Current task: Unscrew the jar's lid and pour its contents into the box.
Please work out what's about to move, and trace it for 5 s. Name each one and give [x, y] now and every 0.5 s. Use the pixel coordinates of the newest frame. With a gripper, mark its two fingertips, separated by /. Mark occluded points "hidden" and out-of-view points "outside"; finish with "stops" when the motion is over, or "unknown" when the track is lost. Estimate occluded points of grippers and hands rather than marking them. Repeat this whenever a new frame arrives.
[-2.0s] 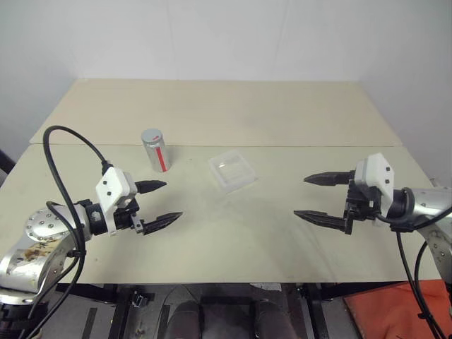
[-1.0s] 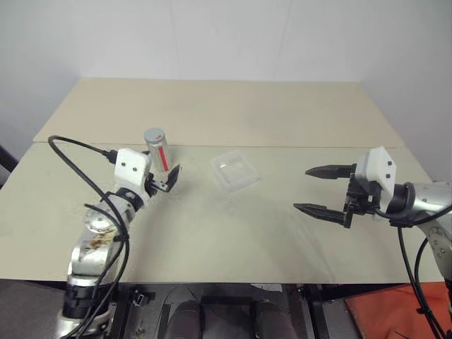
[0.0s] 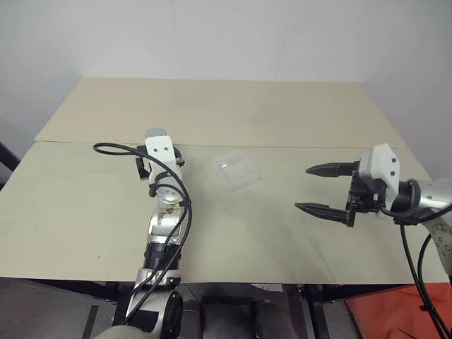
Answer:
silver jar with red stripe: [158, 152] [158, 152] [158, 152] [159, 152] [160, 151] [169, 137] [196, 191] [224, 193] [227, 192] [225, 191] [222, 189]
grey lid with red mark: [153, 136] [153, 136] [153, 136] [154, 135] [157, 134] [165, 122] [191, 170] [222, 175] [225, 174] [224, 173] [222, 172]
left gripper: [141, 145]/[174, 145] [145, 145]/[178, 142] [144, 143]/[176, 139] [144, 141]/[174, 137] [149, 142]/[170, 139] [160, 128]/[179, 130] [201, 174]/[207, 192] [229, 175]/[234, 196] [232, 174]/[236, 196] [230, 173]/[234, 195] [229, 172]/[232, 194]
right gripper: [305, 171]/[295, 205] [308, 169]/[296, 203] [308, 169]/[297, 204] [308, 172]/[297, 207] [309, 172]/[298, 207] [307, 166]/[295, 201] [300, 161]/[287, 195] [251, 145]/[238, 177] [228, 155]/[215, 186] [220, 158]/[210, 185] [214, 158]/[207, 182]

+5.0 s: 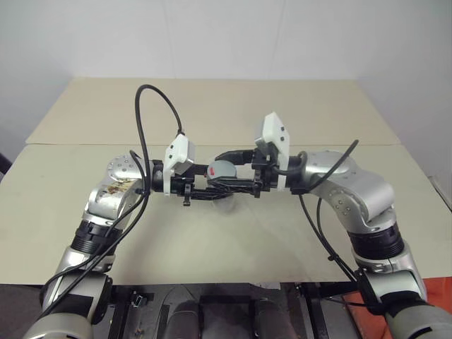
silver jar with red stripe: [222, 189] [216, 204] [215, 201] [213, 188] [215, 186] [212, 183] [208, 183] [212, 181] [213, 181] [210, 179] [208, 180]
grey lid with red mark: [222, 172] [218, 186] [217, 184] [212, 170] [214, 167] [210, 165] [206, 165] [209, 161] [210, 161] [207, 159] [206, 160]
left gripper: [229, 172]/[232, 194] [224, 186]/[227, 210] [223, 184]/[226, 208] [219, 171]/[225, 191] [220, 169]/[225, 189] [216, 165]/[221, 186] [212, 166]/[220, 187] [215, 163]/[221, 185] [217, 163]/[222, 185] [213, 161]/[220, 182] [213, 162]/[219, 183]
right gripper: [214, 158]/[207, 182] [203, 175]/[212, 203] [201, 166]/[214, 204] [228, 164]/[221, 201] [211, 145]/[197, 176] [223, 151]/[211, 180] [241, 154]/[232, 181] [219, 144]/[208, 176] [203, 137]/[188, 169] [218, 141]/[203, 171] [246, 144]/[231, 172]

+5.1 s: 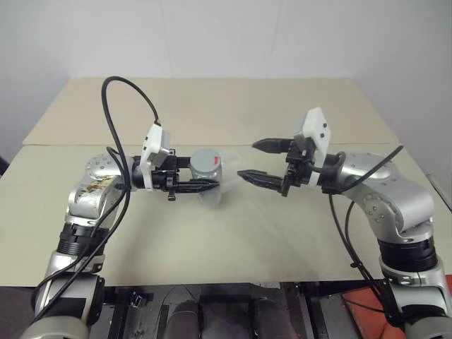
right gripper: [251, 145]/[237, 172] [222, 138]/[207, 167] [200, 133]/[183, 160] [225, 129]/[206, 153] [246, 122]/[228, 146] [233, 122]/[216, 149] [202, 133]/[185, 162] [203, 138]/[186, 167] [219, 137]/[204, 166] [236, 136]/[221, 164] [235, 128]/[220, 159]

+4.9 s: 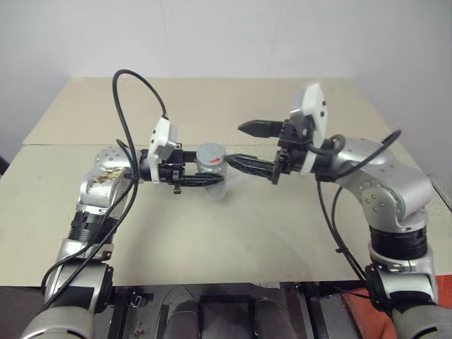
silver jar with red stripe: [213, 174] [214, 176] [215, 177] [214, 179] [213, 188] [201, 180] [191, 164] [185, 162] [199, 107] [233, 137] [223, 135]
grey lid with red mark: [210, 155] [211, 156] [212, 157] [213, 156] [218, 148] [256, 142] [274, 183] [275, 183] [280, 183] stops
left gripper: [218, 157]/[225, 178] [218, 159]/[225, 179] [219, 160]/[225, 181] [219, 162]/[225, 183] [218, 173]/[223, 194] [207, 165]/[212, 184] [194, 148]/[203, 166] [190, 147]/[198, 165] [206, 94]/[207, 110] [236, 135]/[248, 141] [227, 133]/[236, 137]
right gripper: [237, 127]/[223, 157] [225, 134]/[209, 163] [212, 141]/[196, 169] [211, 143]/[196, 169] [213, 136]/[203, 159] [253, 131]/[242, 148] [275, 174]/[263, 182] [296, 165]/[275, 182] [292, 153]/[275, 175] [289, 151]/[272, 174] [286, 156]/[269, 179]

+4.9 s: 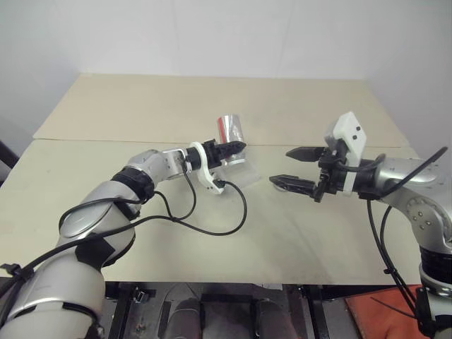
silver jar with red stripe: [232, 139] [190, 119] [169, 131] [221, 118] [237, 125] [221, 116] [190, 129] [186, 145] [185, 149] stops
left gripper: [236, 139]/[246, 144] [191, 111]/[196, 107] [160, 124]/[179, 126] [220, 115]/[235, 118] [239, 127]/[251, 131] [223, 115]/[236, 117] [187, 122]/[202, 127] [177, 135]/[195, 139] [169, 140]/[196, 151] [164, 149]/[189, 168] [161, 159]/[180, 186]
right gripper: [285, 154]/[269, 178] [287, 162]/[270, 185] [288, 162]/[271, 186] [290, 161]/[273, 184] [290, 156]/[272, 179] [290, 154]/[272, 177] [289, 156]/[271, 178] [287, 157]/[269, 179] [285, 158]/[268, 181] [287, 161]/[270, 184] [289, 163]/[272, 187]

